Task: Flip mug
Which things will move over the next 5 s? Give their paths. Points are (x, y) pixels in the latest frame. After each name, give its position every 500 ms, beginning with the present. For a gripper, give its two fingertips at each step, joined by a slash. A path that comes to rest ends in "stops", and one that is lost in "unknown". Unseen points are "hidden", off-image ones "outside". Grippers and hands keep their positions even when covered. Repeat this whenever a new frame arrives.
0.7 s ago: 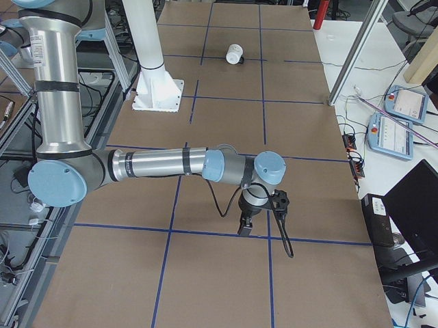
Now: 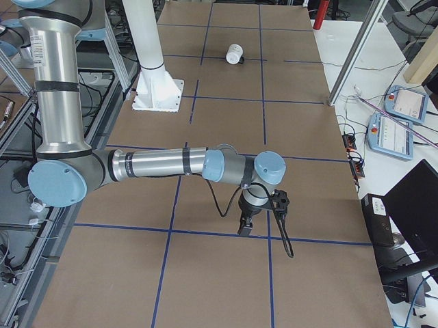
left gripper: outside outside (248, 10)/(248, 8) (241, 17)/(241, 14) (233, 23)/(234, 20) (235, 30)/(236, 27) (236, 38)/(238, 35) (235, 45)/(236, 43) (234, 48)/(235, 47) (235, 49)/(235, 50) (237, 52)/(237, 54)

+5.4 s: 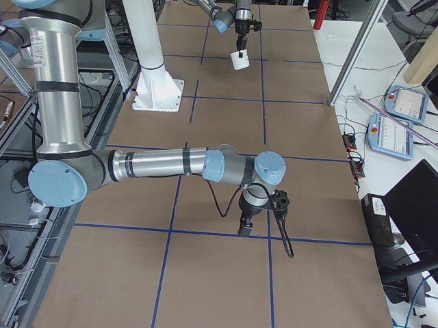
white mug with black handle: (240, 59) (239, 74) (239, 88) (237, 90) stops
left gripper: (240, 56)/(241, 58) (241, 73)/(242, 76) (241, 89)/(243, 91) (239, 91)/(240, 94) (239, 86)/(240, 89) (250, 59)/(251, 62) outside outside outside outside outside

